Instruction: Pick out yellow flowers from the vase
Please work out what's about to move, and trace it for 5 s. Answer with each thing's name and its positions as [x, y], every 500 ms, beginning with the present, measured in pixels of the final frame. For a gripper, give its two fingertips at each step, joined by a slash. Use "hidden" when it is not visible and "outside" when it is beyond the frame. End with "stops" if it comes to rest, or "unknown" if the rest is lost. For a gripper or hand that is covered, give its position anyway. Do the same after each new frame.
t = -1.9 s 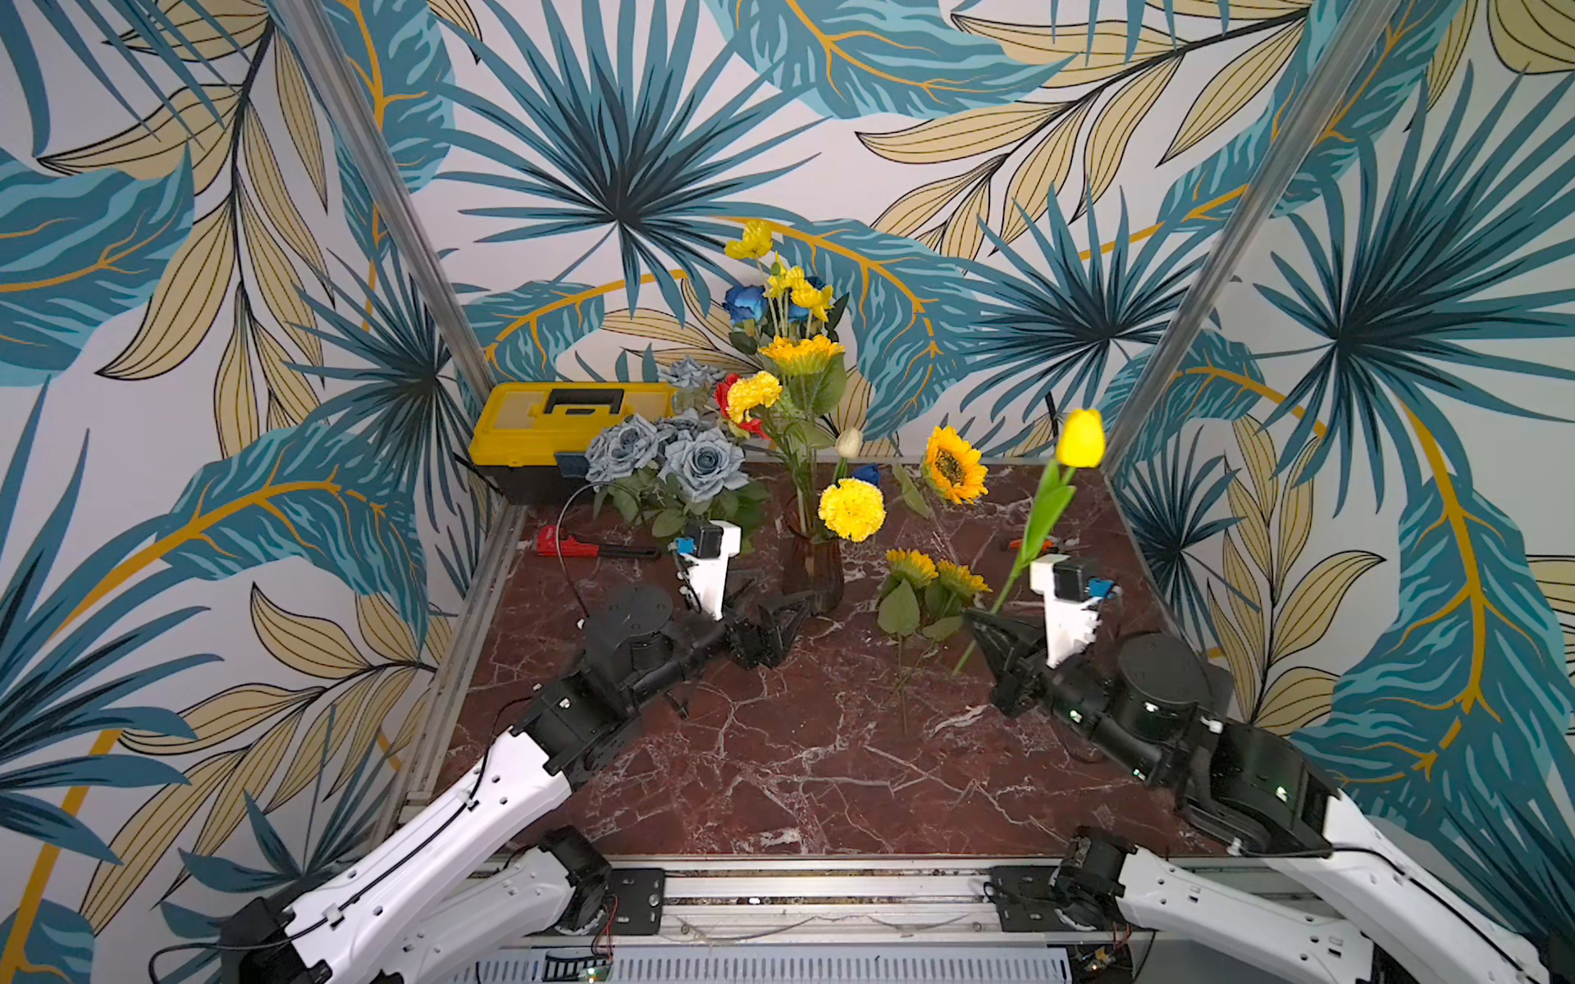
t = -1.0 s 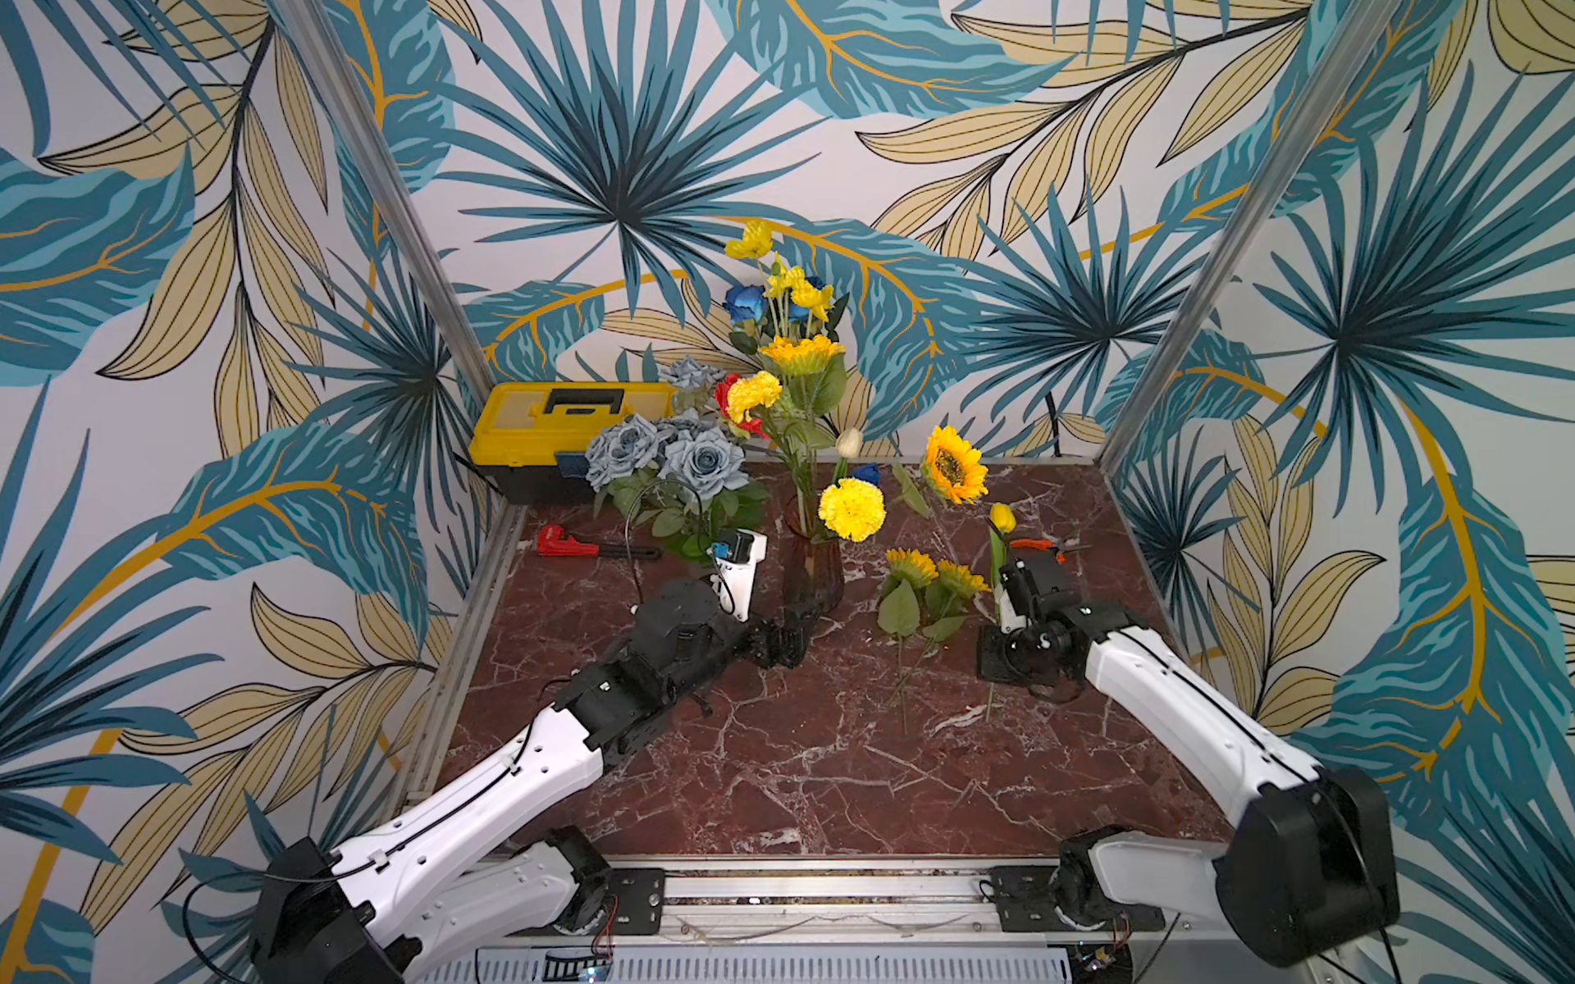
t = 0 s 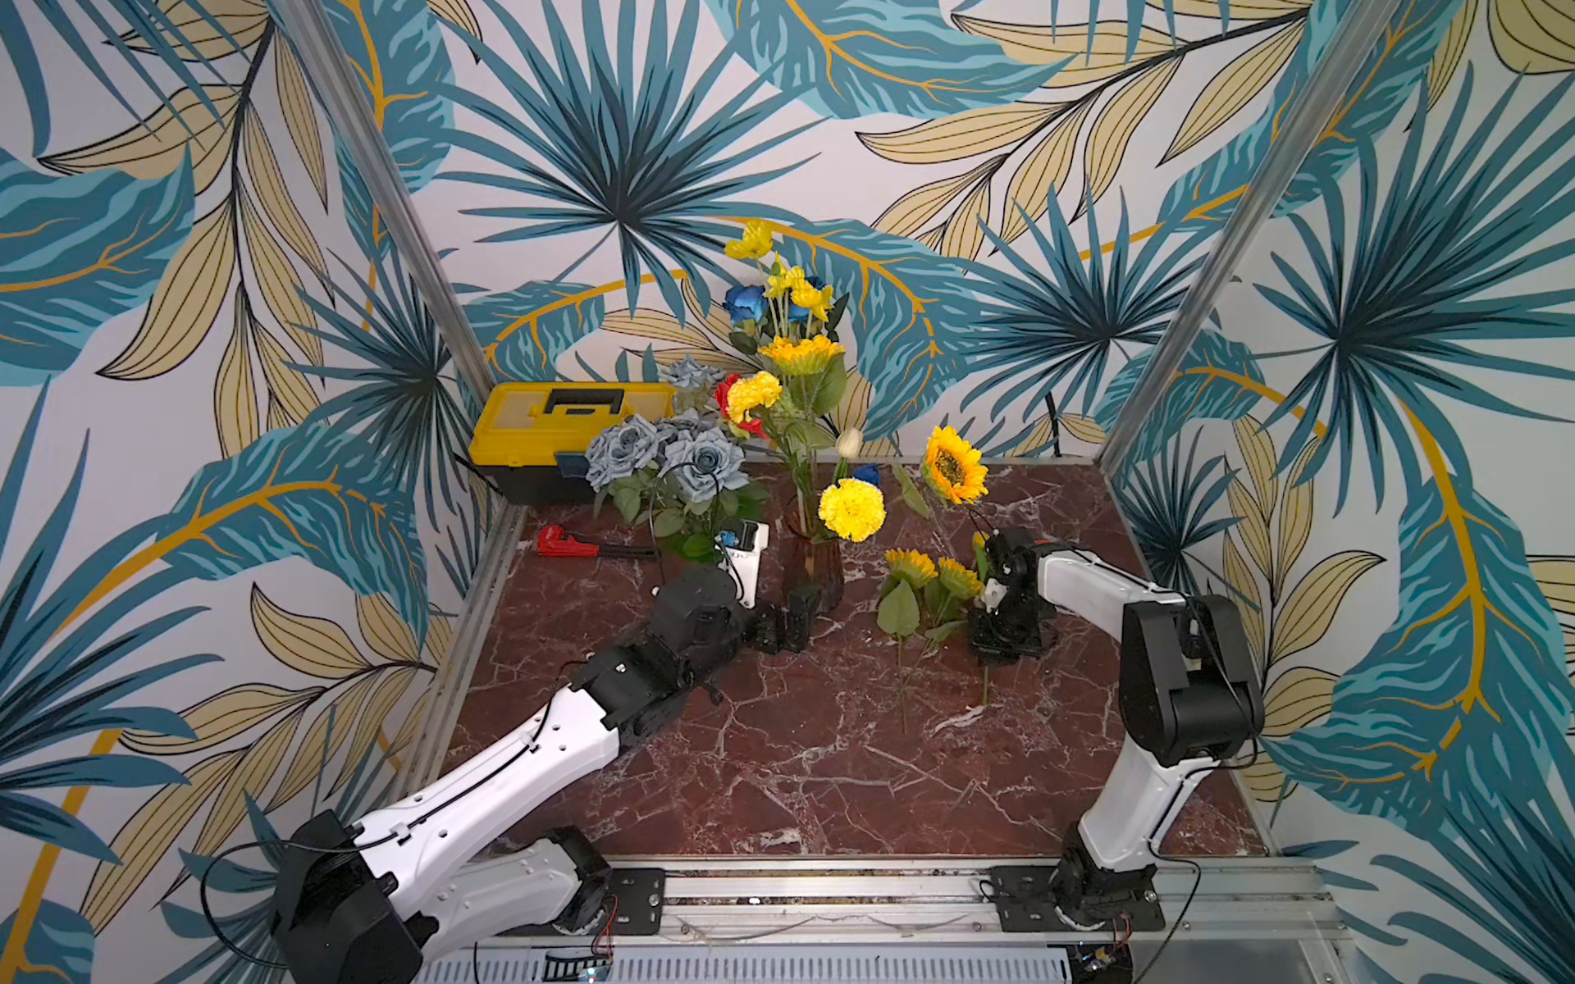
yellow carnation: [842, 522] [842, 522] [842, 522] [842, 521] [844, 519] [839, 514] [833, 507] [824, 496] [814, 489] [812, 510] [809, 532]
left gripper: [822, 590]/[815, 620] [830, 586]/[823, 614] [840, 573]/[835, 600] [848, 561]/[839, 586] [847, 548]/[839, 570] [840, 538]/[839, 554] [833, 529]/[838, 539] [827, 518]/[832, 525] [817, 505]/[822, 513] [819, 523]/[823, 532] [821, 542]/[824, 551]
right gripper: [972, 635]/[979, 649] [980, 616]/[981, 641] [984, 623]/[984, 648] [979, 627]/[979, 652] [977, 627]/[977, 652] [976, 627]/[976, 652] [975, 627]/[975, 652] [974, 627]/[974, 652] [967, 630]/[968, 655] [944, 643]/[948, 668] [922, 656]/[929, 681]

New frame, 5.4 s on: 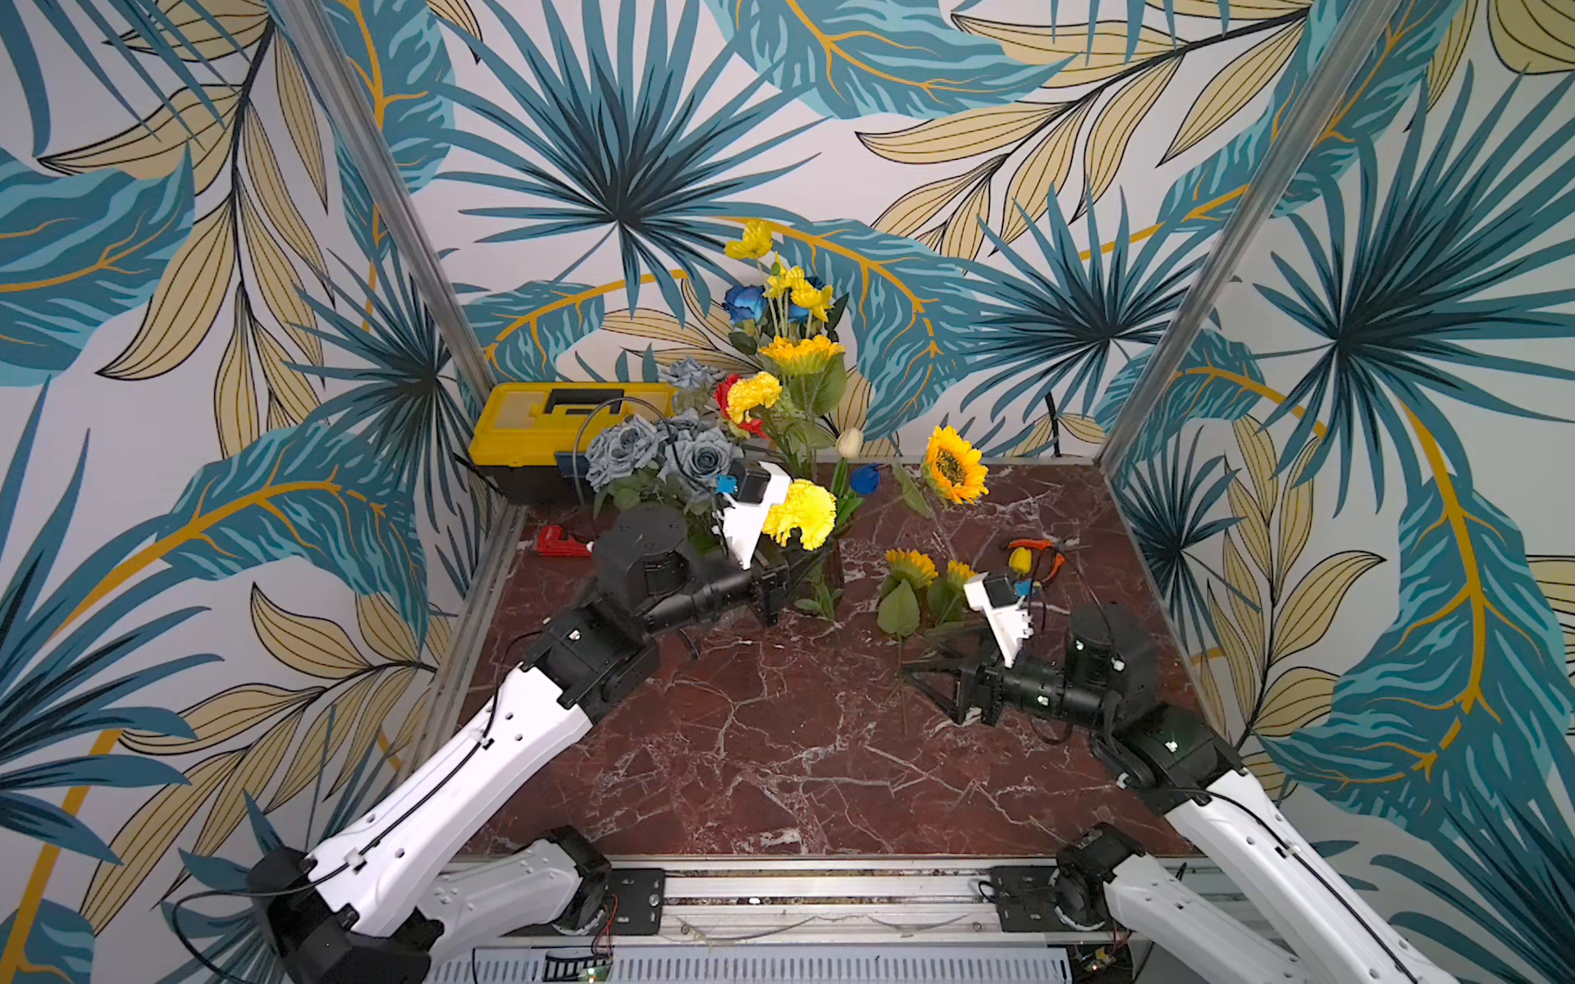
yellow carnation: [807, 549] [851, 576] [852, 575] [864, 561] [948, 526] [1071, 519] [977, 552] [945, 573] [938, 591] stops
left gripper: [822, 556]/[824, 566] [866, 578]/[866, 588] [867, 577]/[867, 588] [874, 566]/[872, 593] [883, 566]/[881, 588] [883, 566]/[881, 588] [875, 570]/[872, 590] [861, 560]/[856, 582] [863, 563]/[854, 585] [879, 544]/[864, 571] [893, 524]/[879, 551]
right gripper: [903, 667]/[913, 691] [839, 673]/[849, 689] [842, 652]/[844, 662] [848, 647]/[850, 657] [908, 610]/[906, 620] [1016, 627]/[1014, 637] [964, 621]/[964, 631] [944, 624]/[947, 634] [940, 614]/[945, 637] [965, 608]/[965, 635] [977, 620]/[979, 647]

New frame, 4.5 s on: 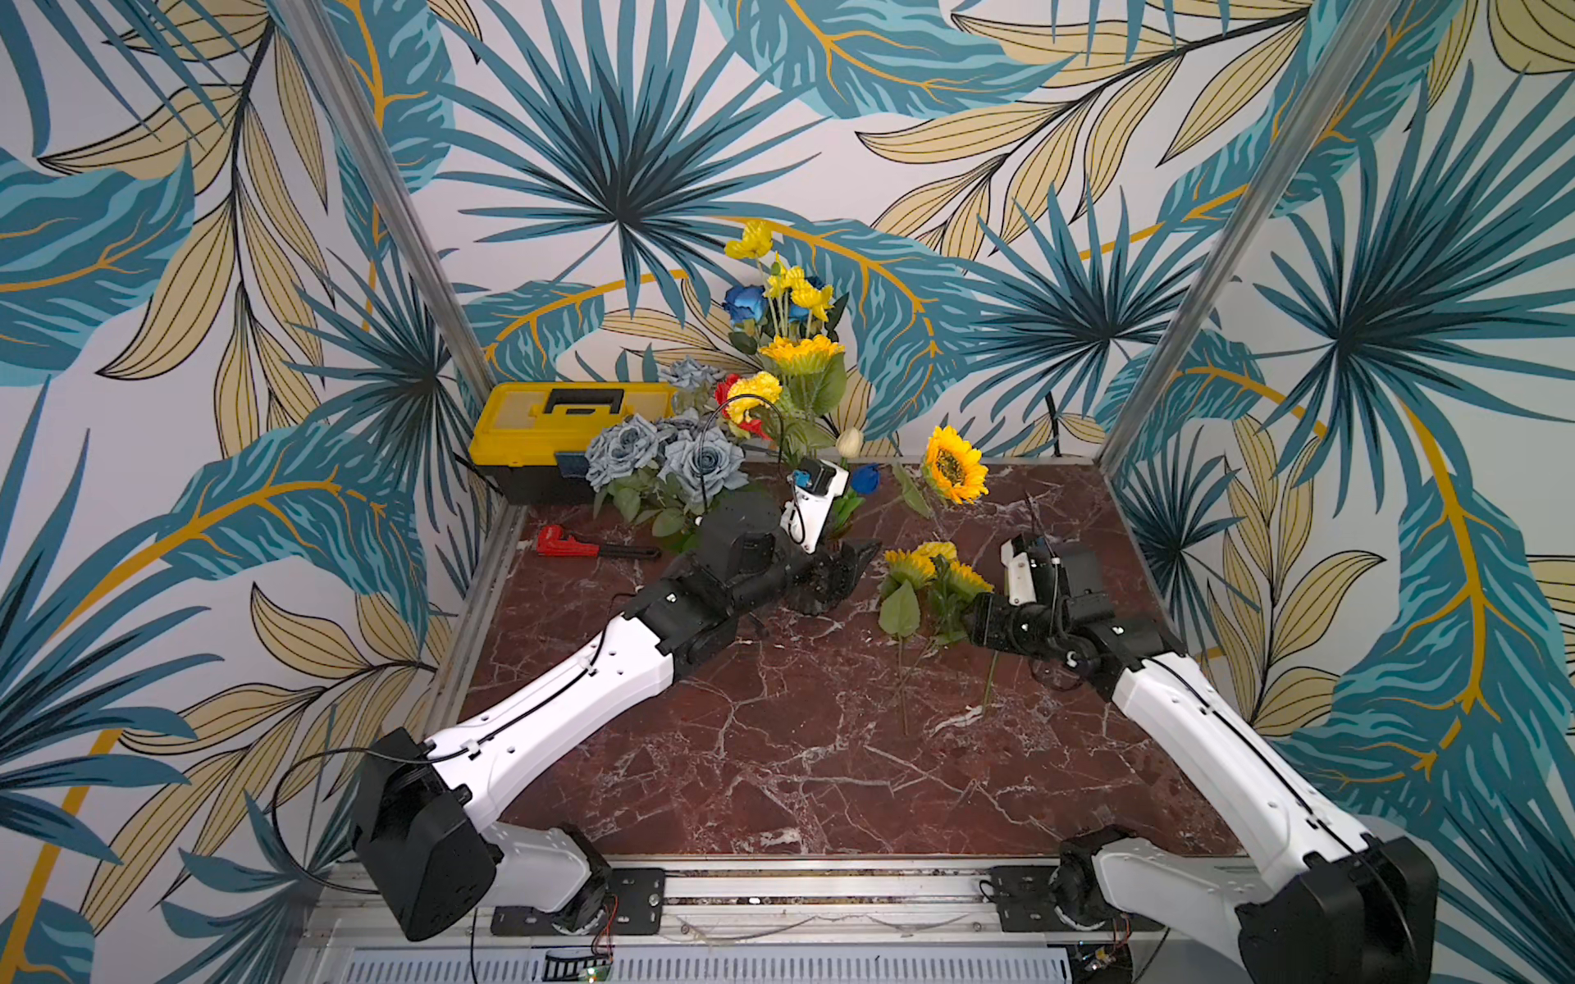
long-stemmed sunflower: [925, 482] [925, 482] [930, 482] [923, 472] [915, 460] [895, 433] [857, 398] [786, 412] [781, 444] [814, 472] [830, 485]
left gripper: [879, 544]/[864, 571] [893, 524]/[879, 551] [901, 504]/[886, 529] [888, 504]/[886, 514] [887, 500]/[885, 510] [877, 485]/[877, 495] [856, 438]/[858, 447] [797, 443]/[799, 453] [791, 473]/[794, 483] [824, 492]/[826, 501] [842, 500]/[844, 510]
right gripper: [965, 608]/[965, 635] [977, 620]/[979, 647] [977, 622]/[979, 647] [977, 622]/[979, 647] [974, 622]/[977, 647] [972, 623]/[977, 647] [970, 624]/[975, 649] [963, 623]/[968, 649] [946, 618]/[951, 645] [897, 621]/[906, 648] [837, 615]/[841, 640]

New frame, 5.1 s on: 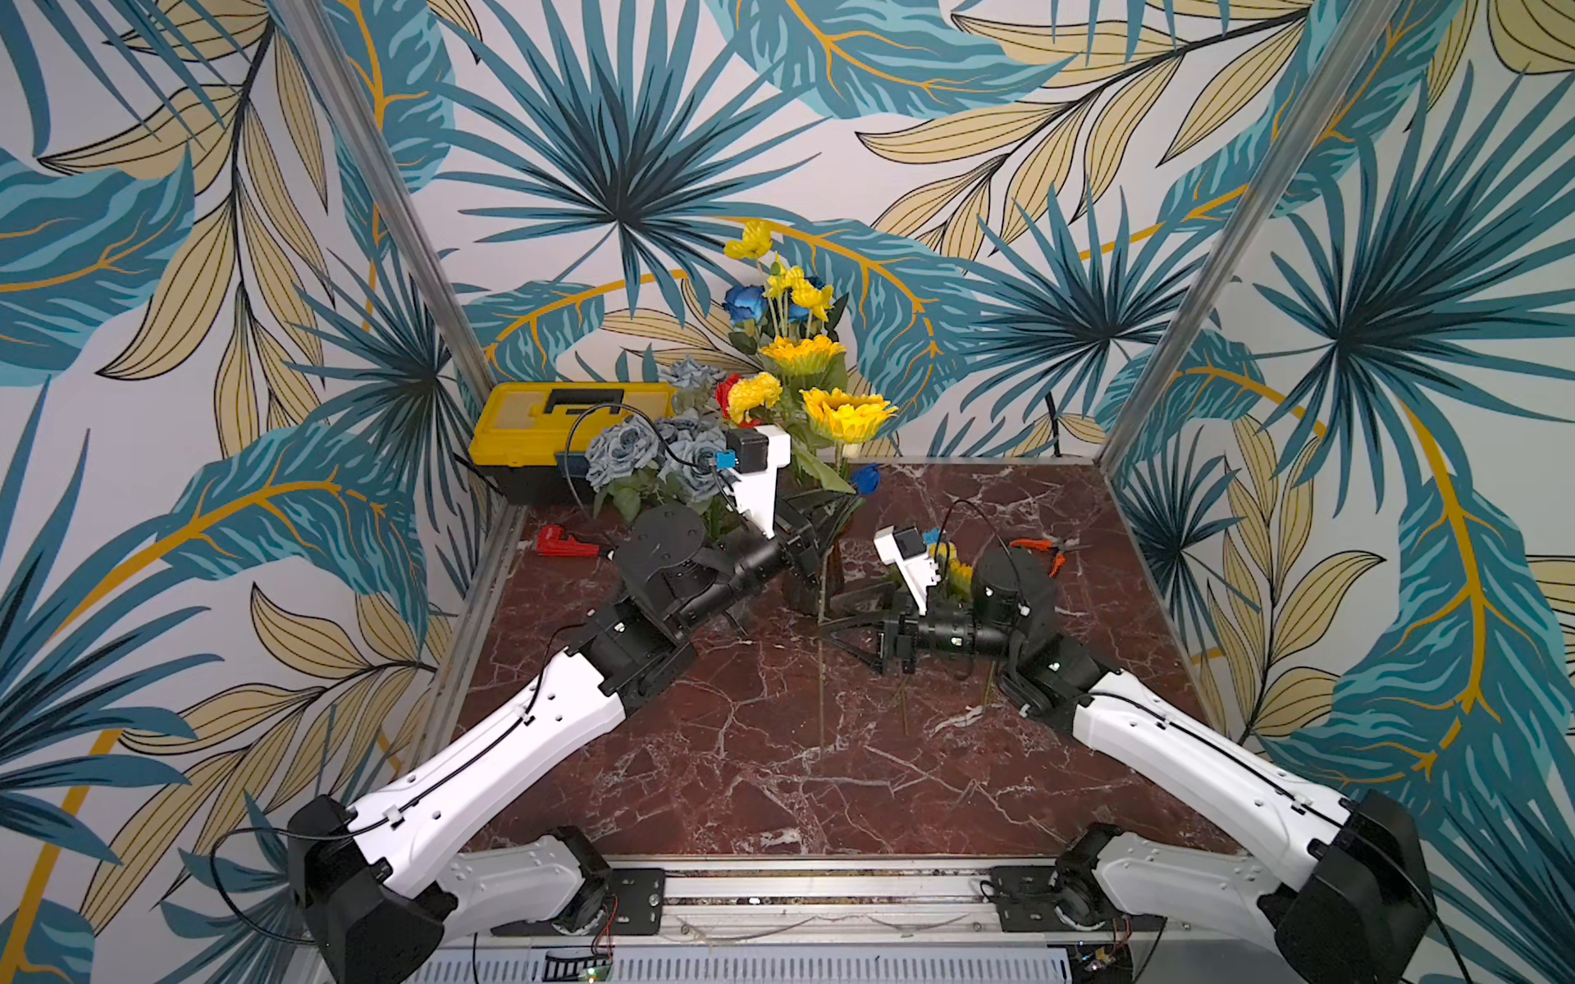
long-stemmed sunflower: [832, 487] [832, 487] [839, 481] [887, 481] [968, 496] [963, 543] [940, 567] [923, 576] stops
left gripper: [844, 502]/[847, 512] [844, 502]/[847, 512] [838, 494]/[850, 517] [811, 498]/[823, 520] [748, 499]/[753, 530] [726, 529]/[730, 557] [724, 542]/[726, 569] [721, 544]/[724, 571] [709, 549]/[711, 576] [689, 549]/[694, 576] [695, 553]/[700, 580]
right gripper: [824, 613]/[827, 637] [807, 610]/[812, 630] [817, 609]/[817, 619] [859, 597]/[859, 606] [945, 587]/[945, 597] [954, 603]/[954, 613] [937, 615]/[939, 625] [925, 615]/[933, 632] [940, 546]/[940, 571] [854, 526]/[856, 551] [795, 488]/[799, 508]

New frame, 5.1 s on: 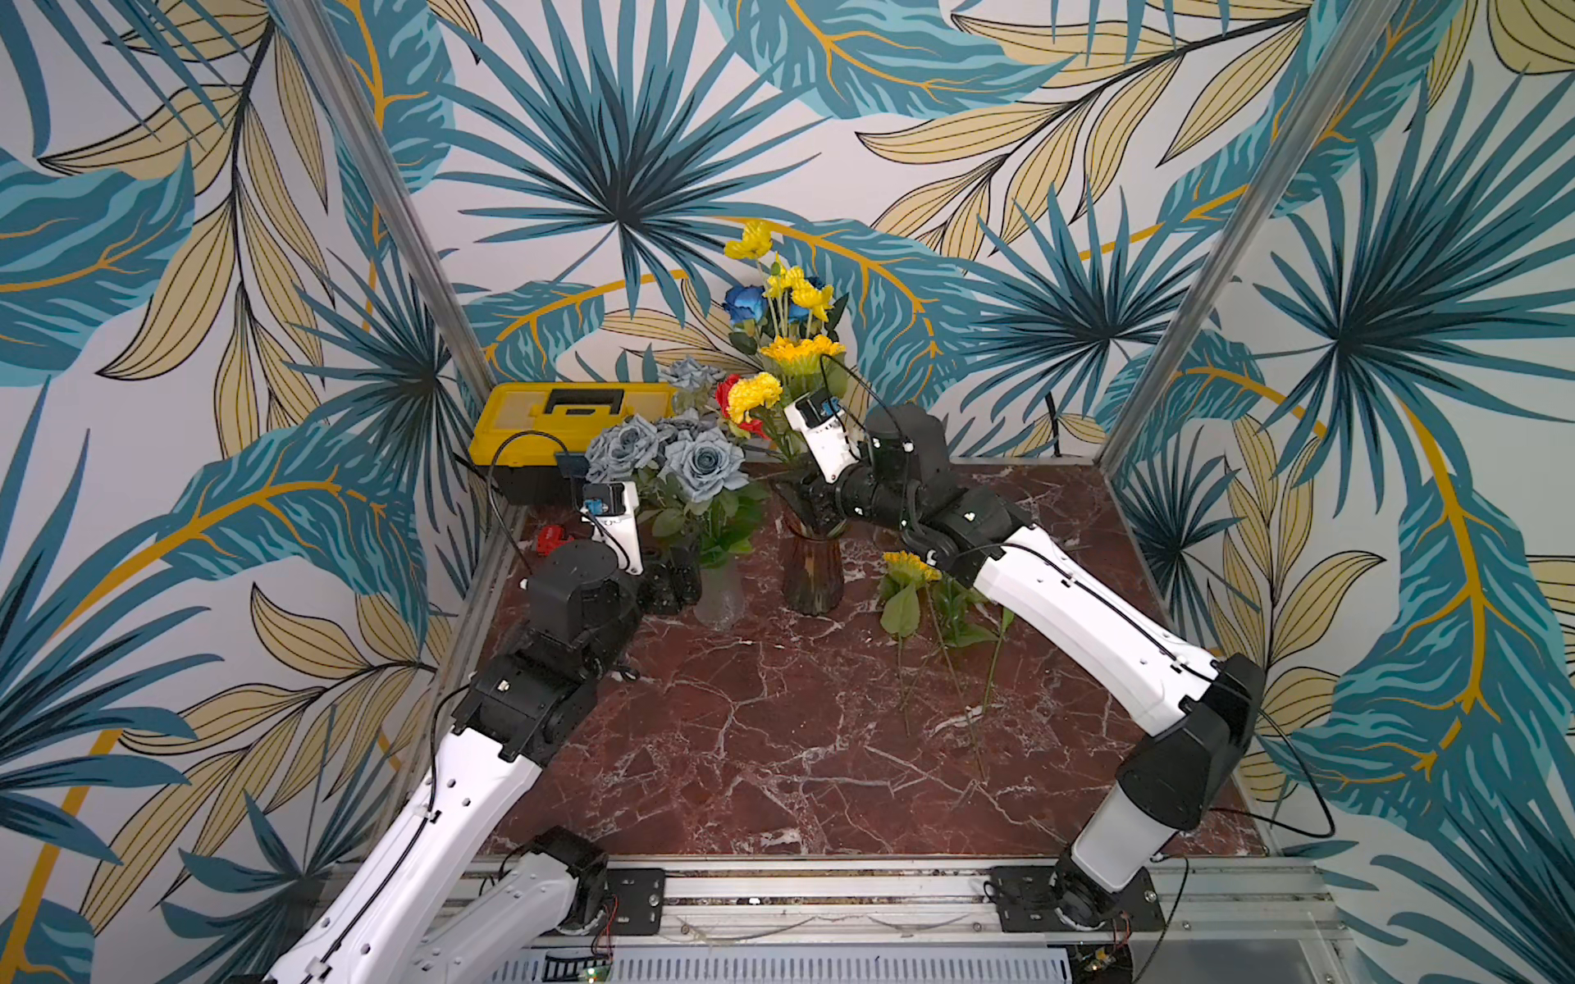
yellow carnation: [770, 430] [768, 430] [763, 430] [761, 426] [768, 422] [772, 450] [790, 473] [788, 484] [765, 491] [739, 484] [759, 472]
left gripper: [696, 553]/[701, 581] [699, 553]/[704, 581] [701, 556]/[706, 583] [703, 556]/[708, 583] [706, 556]/[711, 583] [746, 505]/[751, 532] [778, 493]/[784, 520] [791, 505]/[795, 524] [780, 512]/[783, 522] [756, 506]/[758, 515] [783, 498]/[786, 508]
right gripper: [783, 480]/[787, 499] [763, 455]/[770, 475] [768, 450]/[770, 460] [774, 446]/[777, 456] [785, 424]/[786, 433] [793, 438]/[793, 448] [812, 451]/[812, 461] [809, 451]/[811, 468] [802, 449]/[806, 477] [808, 452]/[809, 477] [891, 476]/[889, 506]

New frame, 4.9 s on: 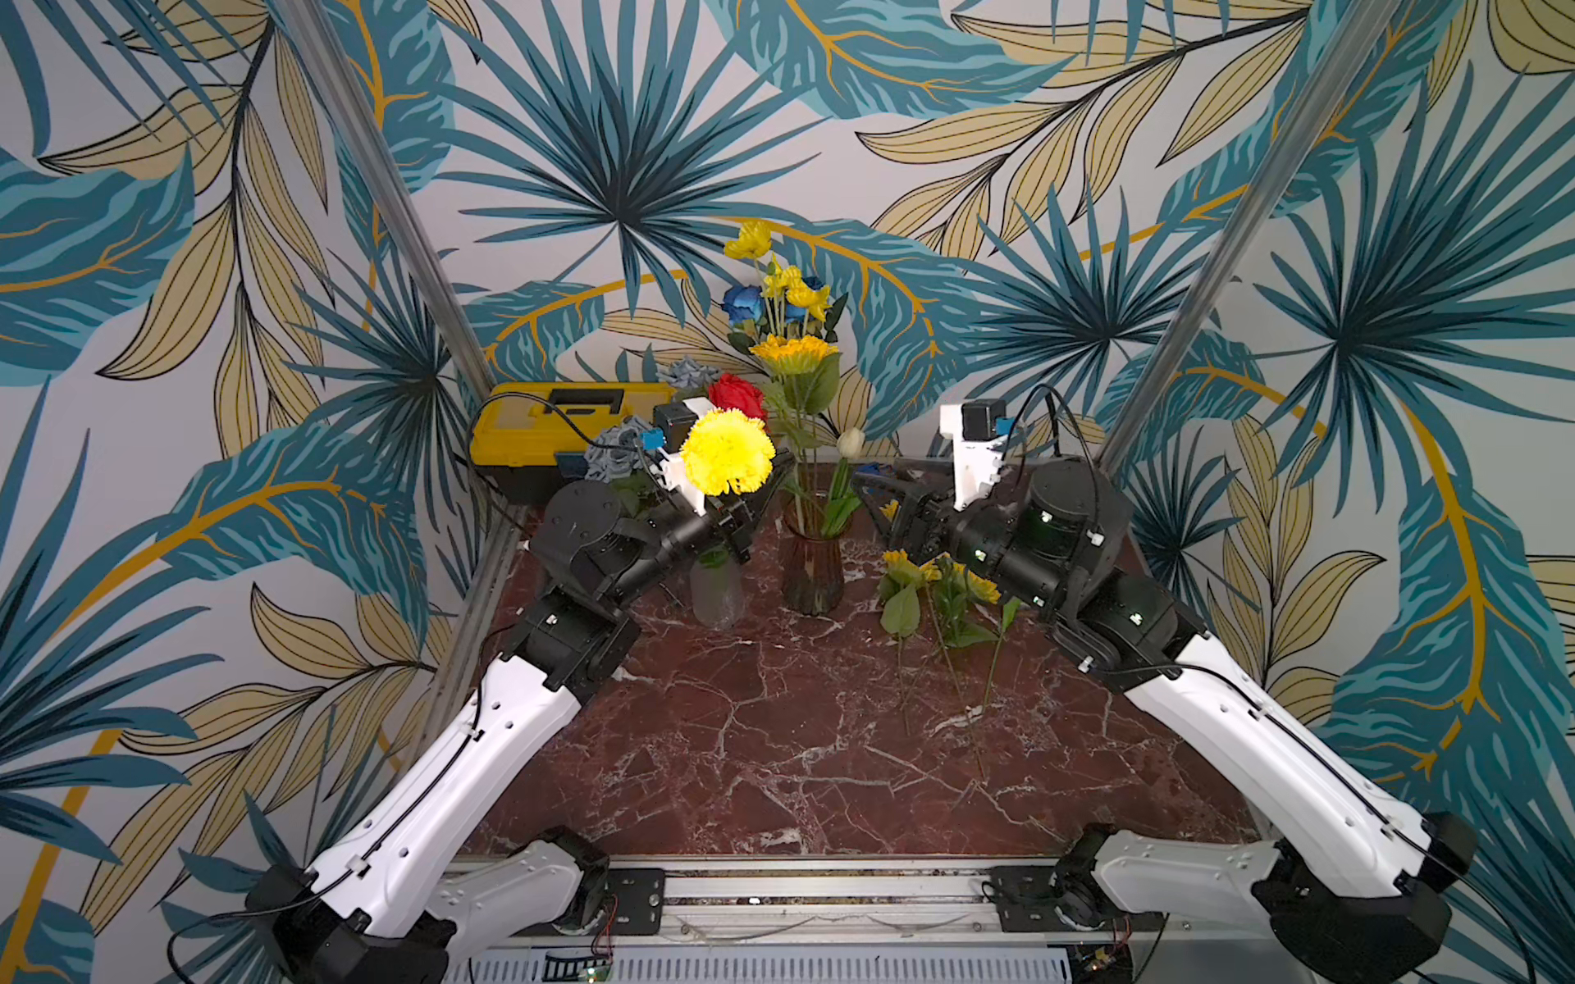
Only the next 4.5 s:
yellow carnation: [728, 472] [844, 472] [952, 497] [969, 547] [972, 598] [975, 626] stops
left gripper: [748, 499]/[751, 509] [879, 494]/[881, 504] [965, 519]/[962, 529] [975, 551]/[970, 561] [977, 560]/[968, 574] [972, 533]/[954, 567] [951, 503]/[937, 541] [786, 523]/[783, 559] [709, 563]/[710, 592] [696, 571]/[698, 598]
right gripper: [859, 467]/[859, 494] [977, 499]/[972, 536] [1048, 539]/[1034, 578] [1053, 549]/[1039, 589] [1046, 551]/[1033, 590] [1028, 550]/[1017, 588] [980, 545]/[974, 580] [875, 499]/[878, 529] [798, 464]/[805, 490] [790, 449]/[797, 473]

